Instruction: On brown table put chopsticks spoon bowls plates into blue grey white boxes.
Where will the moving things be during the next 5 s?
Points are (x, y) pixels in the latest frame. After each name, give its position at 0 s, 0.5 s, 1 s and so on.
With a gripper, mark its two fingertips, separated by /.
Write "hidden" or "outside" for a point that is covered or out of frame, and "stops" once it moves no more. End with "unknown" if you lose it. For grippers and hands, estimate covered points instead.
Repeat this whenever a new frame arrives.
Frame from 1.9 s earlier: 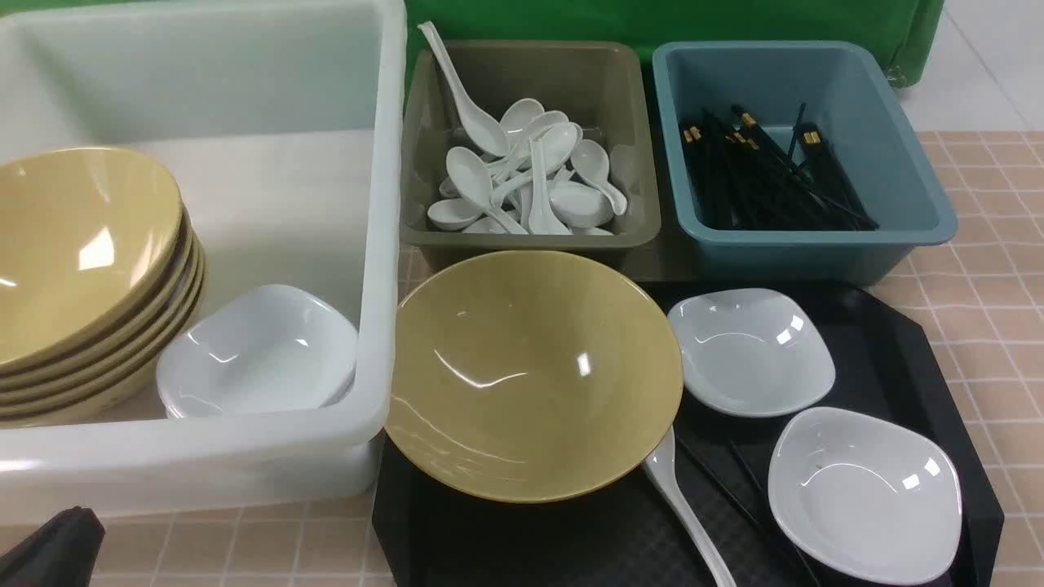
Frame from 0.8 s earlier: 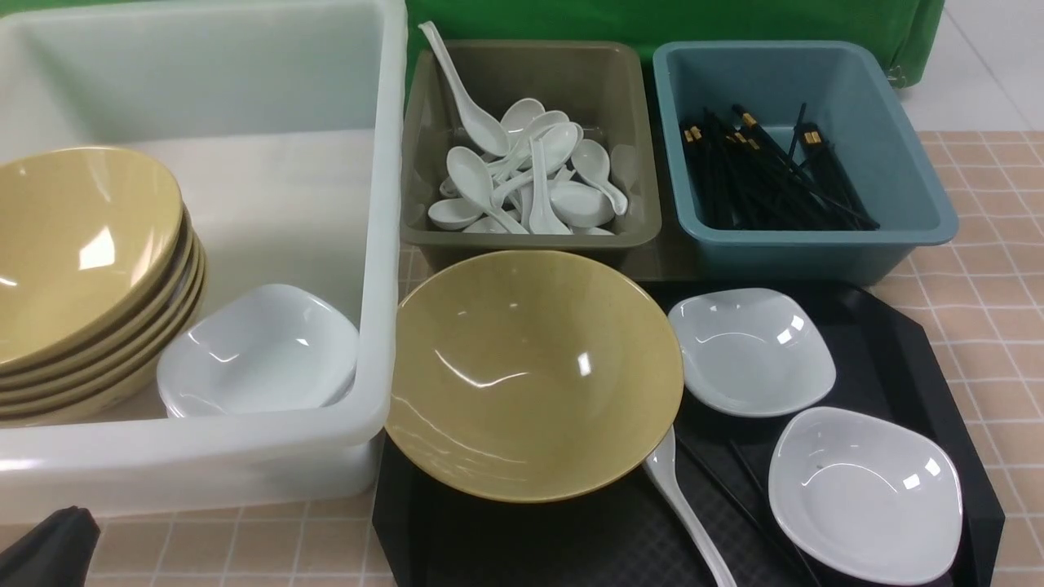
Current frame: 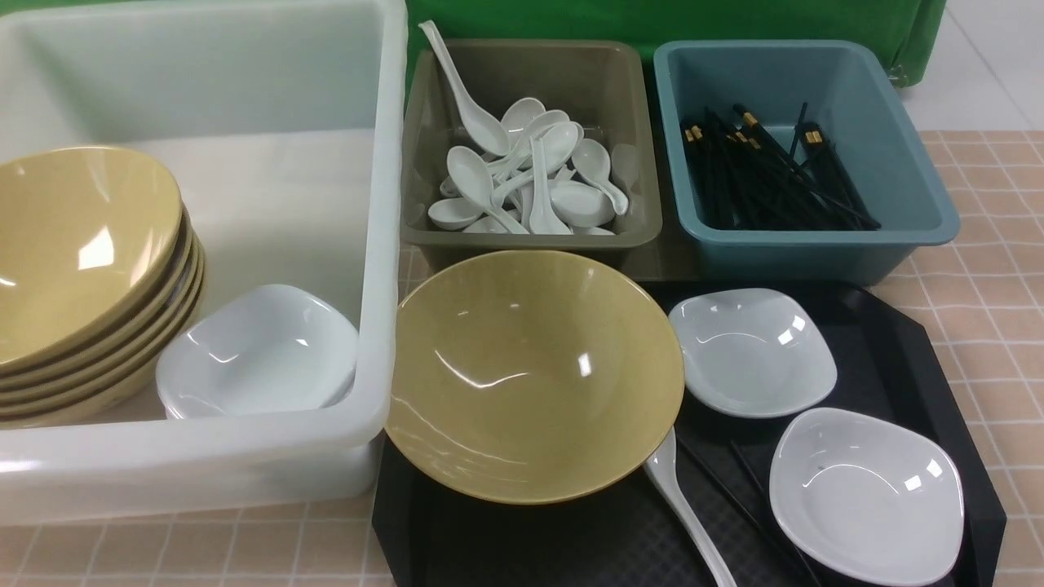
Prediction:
large yellow bowl: (532, 375) (532, 375) (532, 375) (532, 377) (546, 389) (589, 408) (626, 407) (662, 263) (403, 153) (57, 134) (33, 243)
white soup spoon: (682, 502) (682, 502) (682, 502) (682, 502) (693, 509) (721, 528) (735, 532) (705, 515) (690, 507) stops
black chopstick with gold band: (721, 486) (721, 486) (721, 486) (721, 486) (721, 486) hidden hidden (734, 452) stops
robot's left gripper: outside outside (280, 178)/(280, 178) (572, 339)/(572, 339) (713, 454)/(713, 454) (549, 280)/(591, 312) (513, 336)/(545, 359) (545, 209)/(548, 211) outside/(328, 1) outside outside
robot's right gripper: outside outside outside (990, 462)/(999, 457) (975, 450)/(984, 445) (973, 441)/(983, 437) (971, 431)/(982, 427) stops

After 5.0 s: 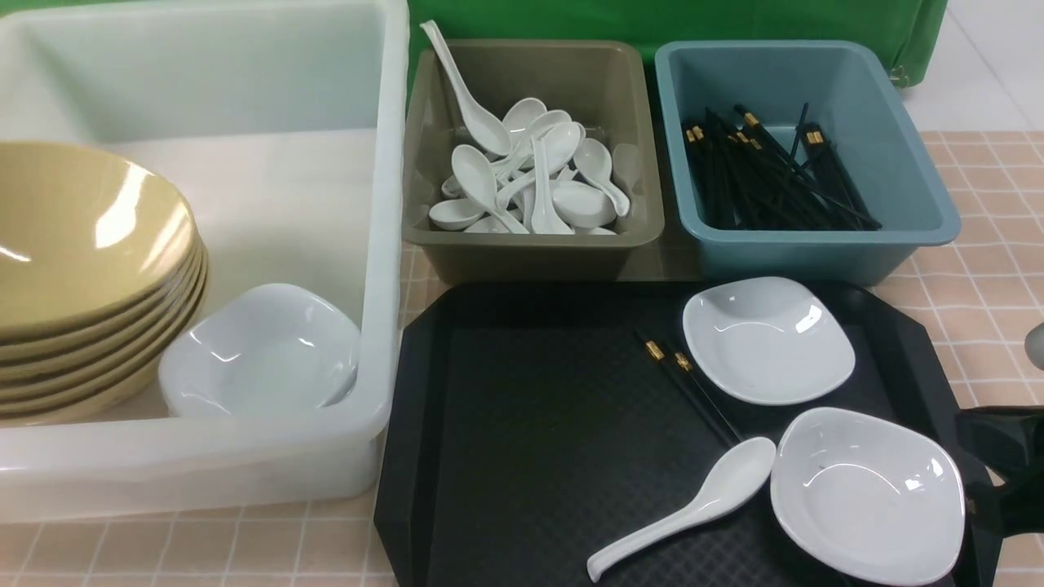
small white dish: (865, 494) (865, 494) (865, 494) (871, 476) (866, 476) (841, 405) (746, 344) (376, 329) (234, 330) (243, 342) (250, 351)
robot's left gripper: outside outside (15, 297)/(17, 297) (55, 493)/(55, 493) (38, 477)/(38, 477) (36, 477)/(36, 477) (35, 477)/(35, 477) (36, 477)/(36, 477) (36, 477)/(36, 477) (35, 476)/(35, 476) (29, 462)/(29, 462)
robot's right gripper: (965, 434)/(979, 430) (936, 521)/(973, 505) (871, 468)/(917, 443) (850, 473)/(887, 442) (830, 408)/(882, 370) (867, 436)/(880, 426) (804, 246)/(812, 241) (311, 226)/(320, 219) (269, 285)/(308, 247) (689, 145)/(741, 110) (783, 341)/(839, 340)

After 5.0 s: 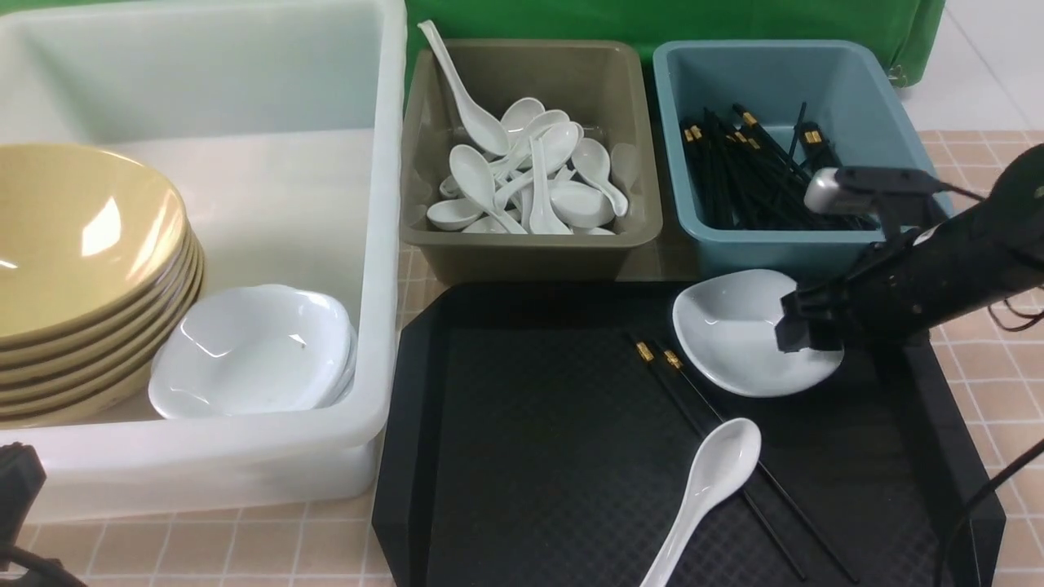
small white dish: (757, 333) (679, 230) (418, 192) (268, 316) (253, 347) stops
white soup spoon: (700, 499) (701, 503) (701, 505) (701, 505) (701, 505) (673, 505) (596, 320) (557, 208) (548, 177) stops
black chopstick with gold band: (715, 457) (715, 457) (715, 457) (715, 457) (715, 457) (715, 457) (715, 457) (715, 457) (715, 457) (723, 453) (735, 449)
black chopstick with gold band: (757, 461) (749, 464) (744, 466) (744, 466) (744, 466) (744, 466) (744, 466) (744, 466) (744, 466) (746, 465) (773, 439)
robot's left gripper: (29, 462)/(29, 462) (28, 461)/(28, 461) (28, 461)/(28, 461) (28, 460)/(28, 460) (28, 461)/(28, 461) (18, 445)/(18, 445) stops
robot's right gripper: (783, 341)/(839, 340) (791, 315)/(799, 314) (494, 123)/(504, 120) (306, 281)/(340, 240) (737, 330)/(784, 310) (718, 459)/(749, 435) (691, 344)/(698, 338) (610, 70)/(635, 60) (696, 352)/(736, 320) (668, 416)/(703, 391) (698, 388)/(706, 380)

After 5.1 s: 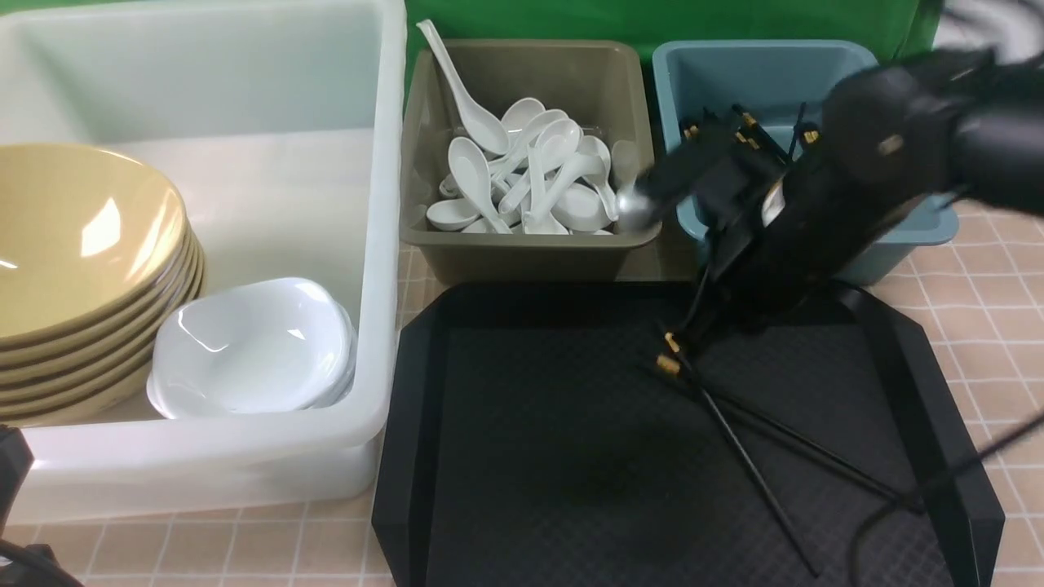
black chopstick with gold band: (737, 448) (737, 452) (737, 452) (746, 450) (749, 450) (749, 450) (749, 450) (739, 433) (737, 333) (768, 146) (772, 155)
black chopstick with gold band: (780, 432) (780, 424) (780, 424) (773, 427) (736, 221) (720, 130) (732, 152) (746, 171) stops
robot's right gripper: (702, 333)/(706, 330) (720, 314)/(724, 309) (680, 400)/(717, 368) (688, 398)/(696, 391) (692, 340)/(700, 333) outside (693, 231)/(728, 208) (659, 398)/(676, 383) (647, 195)/(654, 189) outside outside

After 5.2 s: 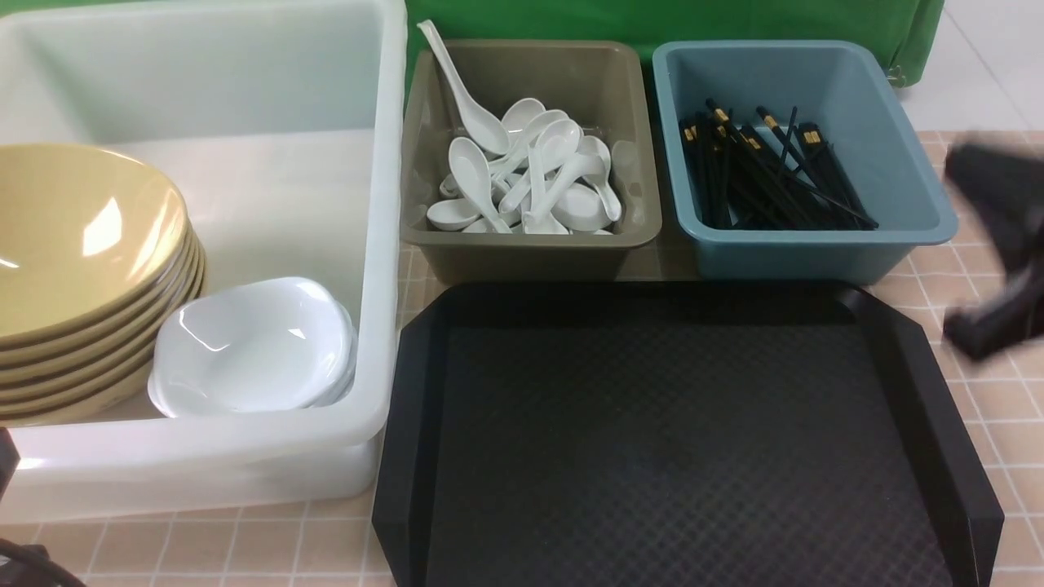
robot's left gripper: (5, 443)/(5, 443) (7, 443)/(7, 443) (8, 443)/(8, 443) (9, 443)/(9, 443) (9, 443)/(9, 443) (30, 492)/(30, 492) (100, 526)/(100, 526) stops
robot's right gripper: (953, 162)/(958, 159) (983, 371)/(989, 368) outside outside stops

